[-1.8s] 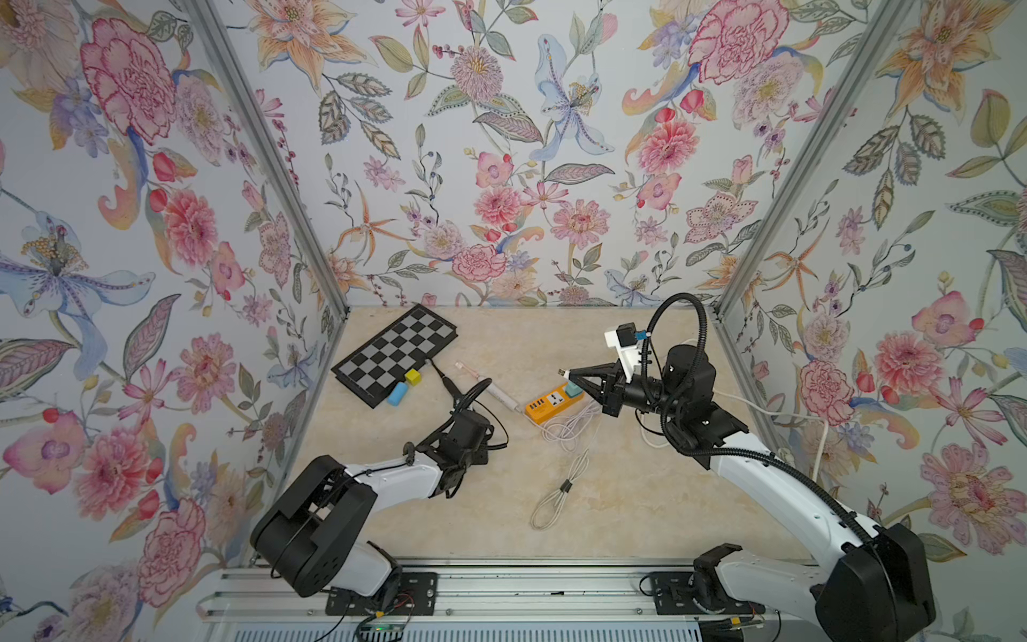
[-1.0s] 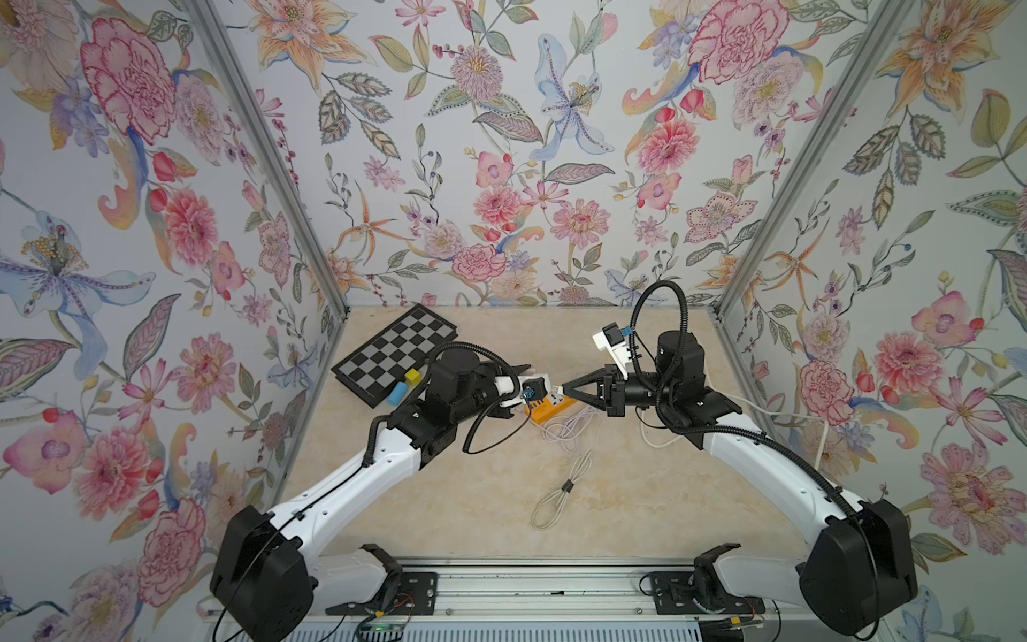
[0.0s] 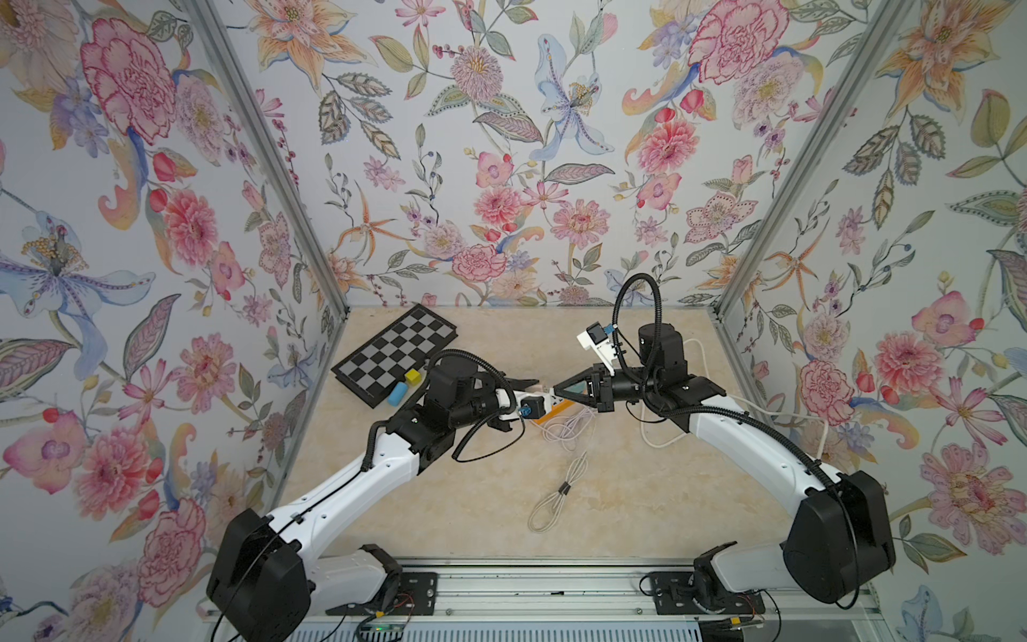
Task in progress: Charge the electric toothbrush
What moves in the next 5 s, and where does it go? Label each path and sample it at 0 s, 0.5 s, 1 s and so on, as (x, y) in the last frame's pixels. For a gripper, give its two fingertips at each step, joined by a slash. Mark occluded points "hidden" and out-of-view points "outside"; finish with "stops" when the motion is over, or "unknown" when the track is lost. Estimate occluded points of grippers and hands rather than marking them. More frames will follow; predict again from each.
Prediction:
pink charger adapter: (546, 395) (543, 398) (539, 402) (534, 404) hidden hidden hidden hidden (496, 440) (497, 440) (511, 434)
white charging cable: (566, 478) (566, 478) (566, 478) (570, 479) (582, 479) (591, 480) stops
robot's left gripper: (539, 384)/(541, 396) (543, 391)/(544, 404) (537, 388)/(539, 400) (531, 395)/(533, 407) (494, 423)/(496, 433) (494, 423)/(497, 441) (496, 437)/(502, 462) (485, 407)/(509, 431) (480, 414)/(509, 430) (482, 439)/(505, 449) (498, 444)/(510, 452)
robot's right gripper: (555, 391)/(555, 391) (555, 399)/(555, 398) (548, 394)/(548, 394) (543, 401)/(543, 401) (603, 374)/(604, 373) (599, 379)/(600, 379) (599, 381)/(599, 380) (596, 384)/(596, 383) (590, 388)/(590, 388) (587, 394)/(587, 394) (583, 396)/(583, 396)

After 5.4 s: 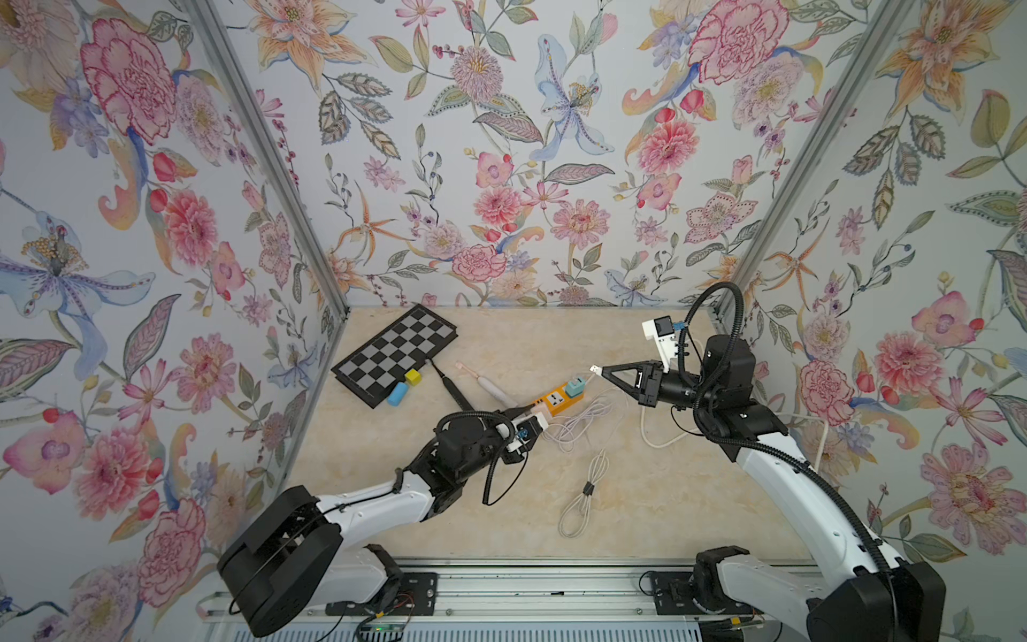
pink charger adapter: (541, 412) (536, 360) (544, 343) (552, 348) (555, 346) (563, 339) (567, 331) (570, 327) (571, 327) (573, 326) (589, 356)
white charging cable: (591, 473) (595, 455) (598, 449) (592, 449) (591, 449) (592, 445) (594, 440) (592, 438) (594, 439) (591, 440) (589, 451)
robot's left gripper: (534, 407)/(544, 423) (519, 328)/(527, 343) (542, 334)/(546, 348) (549, 340)/(553, 354) (552, 339)/(556, 353) (560, 332)/(563, 346) (565, 320)/(568, 334) (567, 321)/(570, 335) (568, 321)/(570, 335) (574, 319)/(573, 332) (587, 343)/(590, 361)
robot's right gripper: (603, 372)/(603, 372) (598, 349)/(599, 350) (596, 351)/(596, 351) (580, 354)/(580, 354) (577, 353)/(576, 353) (584, 342)/(584, 342) (587, 332)/(587, 333) (588, 329)/(588, 330) (585, 329)/(585, 329) (584, 327)/(584, 328) (596, 322)/(601, 327)

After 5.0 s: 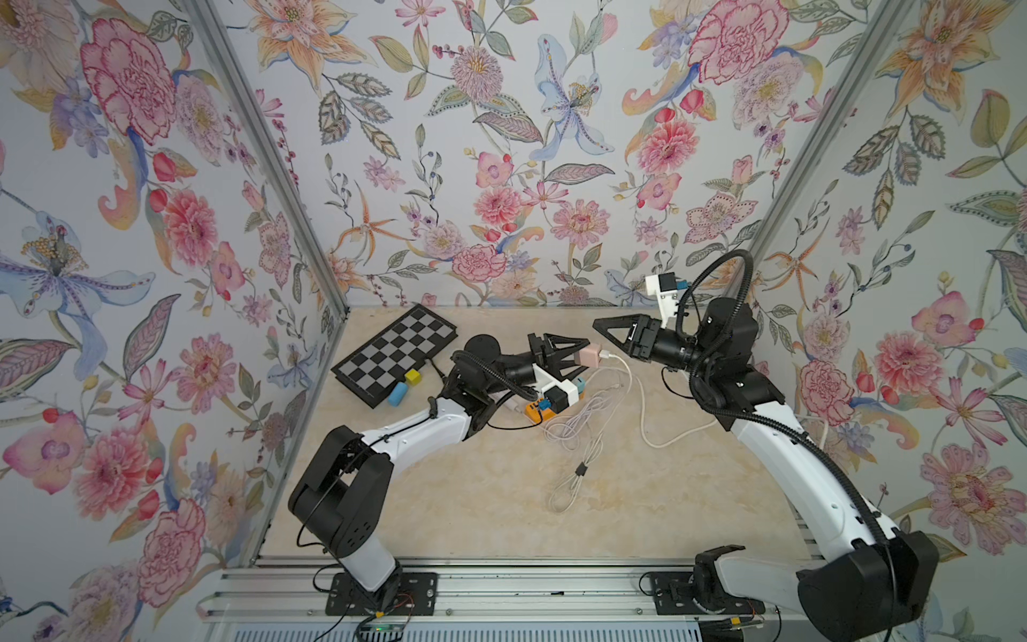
pink charger adapter: (589, 356) (554, 401) hidden (501, 453) stops
white charging cable: (589, 451) (587, 477) (597, 486) (595, 485) (595, 485) (595, 485) (594, 486) (598, 467) (592, 467) (589, 478) (589, 480)
robot's left gripper: (587, 342)/(590, 361) (535, 399)/(541, 417) (500, 446)/(506, 461) (483, 382)/(510, 407) (470, 365)/(505, 388) (472, 366)/(507, 390) (471, 366)/(507, 391) (466, 359)/(504, 379) (403, 368)/(437, 354) (436, 391)/(457, 377) (452, 399)/(465, 389)
robot's right gripper: (596, 322)/(601, 327) (630, 342)/(653, 340) (629, 358)/(649, 366) (631, 389)/(644, 404) (616, 367)/(628, 381) (610, 382)/(622, 392) (620, 386)/(622, 388) (646, 355)/(647, 355) (565, 355)/(566, 355) (532, 397)/(532, 397) (533, 405)/(534, 405)

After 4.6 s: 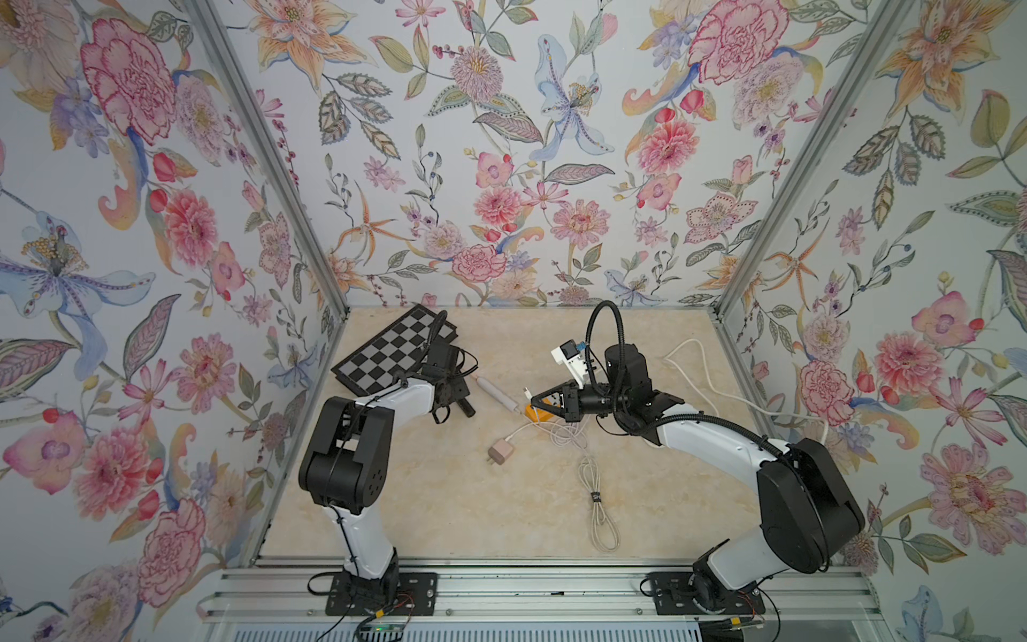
white charging cable: (589, 480) (589, 480) (582, 477) (575, 473) (563, 466) (555, 461) (553, 460) (550, 458) (544, 455) (536, 451) (528, 446)
black electric toothbrush: (454, 390) (454, 390) (459, 350) (466, 301) (480, 274) (490, 266) (494, 259) (498, 253) (498, 249) stops
robot's left gripper: (440, 396)/(460, 383) (454, 397)/(465, 390) (463, 399)/(469, 394) (471, 307)/(472, 303) (488, 296)/(486, 293) (498, 286)/(495, 284) (499, 286)/(496, 284) (506, 277)/(502, 275) (504, 261)/(501, 259) stops
robot's right gripper: (532, 401)/(533, 401) (533, 404)/(534, 404) (530, 398)/(530, 398) (527, 368)/(527, 368) (522, 347)/(522, 347) (515, 342)/(515, 343) (511, 340)/(511, 341) (515, 333)/(515, 333) (525, 313)/(524, 313) stops

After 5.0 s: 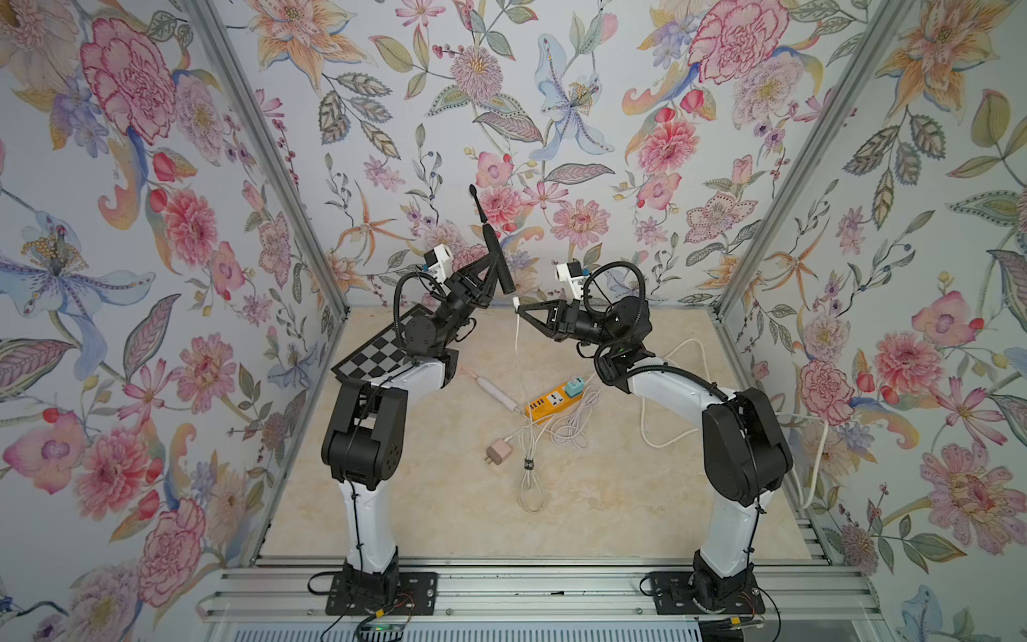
white charging cable: (528, 446) (527, 446) (527, 445) (526, 445) (526, 445) (526, 445) (528, 447) (531, 451) (534, 473) (539, 488) (542, 491)
black electric toothbrush: (493, 244) (491, 246) (489, 247) (488, 249) (491, 248) (493, 247) (494, 250) (493, 255) (456, 292) (441, 361) (443, 376)
robot's left gripper: (499, 257)/(495, 254) (497, 262)/(493, 259) (496, 261)/(492, 257) (497, 261)/(492, 257) (501, 259)/(496, 256) (502, 262)/(498, 260) (503, 265)/(499, 263) (503, 272)/(500, 270) (464, 306)/(464, 303) (445, 365)/(448, 359) (432, 390)/(446, 372)
robot's right gripper: (518, 310)/(518, 310) (513, 309)/(513, 309) (512, 307)/(512, 307) (511, 308)/(511, 308) (512, 306)/(512, 306) (515, 307)/(515, 307) (517, 309)/(516, 309) (517, 315)/(516, 315) (554, 327)/(558, 329) (562, 358)/(581, 355) (569, 366)/(591, 363)

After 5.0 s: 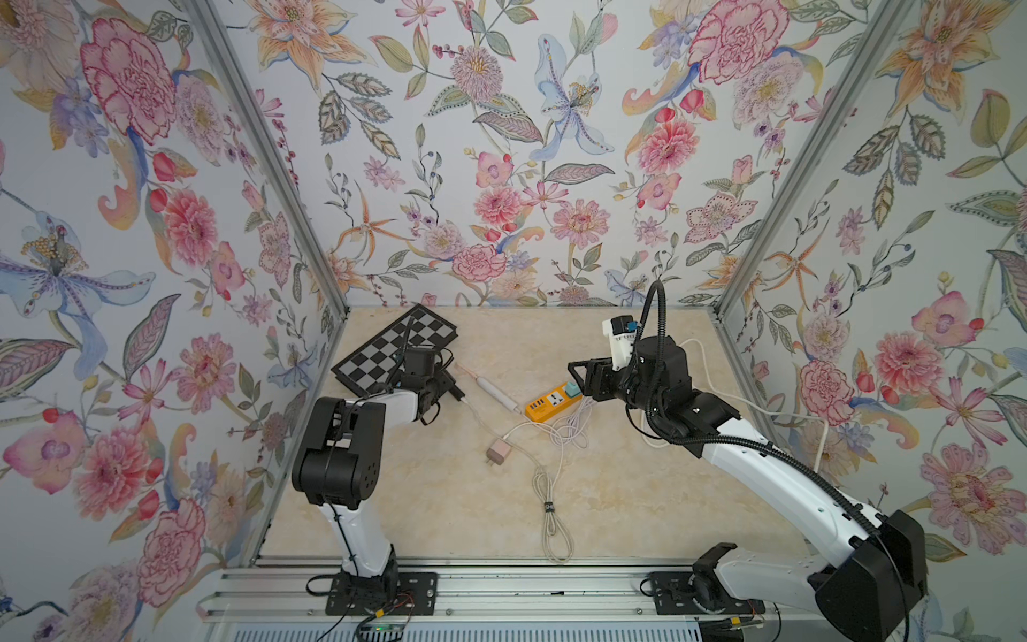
pink charger adapter: (501, 453) (501, 453) hidden (501, 448) (510, 430) (523, 403) (528, 398) (547, 413) (565, 424) (568, 417) hidden
white charging cable: (542, 491) (542, 491) (542, 491) (544, 491) (544, 486) (541, 477) (518, 475) (523, 486) (529, 487) (528, 482) (512, 480)
black electric toothbrush: (443, 376) (436, 374) (438, 375) (444, 378) (463, 384) (486, 390) (489, 393) (489, 401) (493, 408) stops
robot's left gripper: (432, 390)/(446, 372) (495, 397)/(520, 399) (483, 436)/(512, 444) (496, 448)/(510, 454) (514, 405)/(527, 417) (518, 394)/(532, 408) (522, 390)/(536, 405) (494, 391)/(525, 417) (488, 390)/(521, 414) (475, 377)/(511, 394) (442, 368)/(482, 362)
robot's right gripper: (569, 366)/(591, 363) (564, 372)/(585, 368) (564, 376)/(585, 372) (564, 376)/(584, 373) (546, 377)/(558, 373) (535, 396)/(543, 392) (522, 398)/(527, 393) (546, 417)/(553, 413) (563, 400)/(572, 394) (564, 373)/(573, 366) (554, 371)/(563, 375)

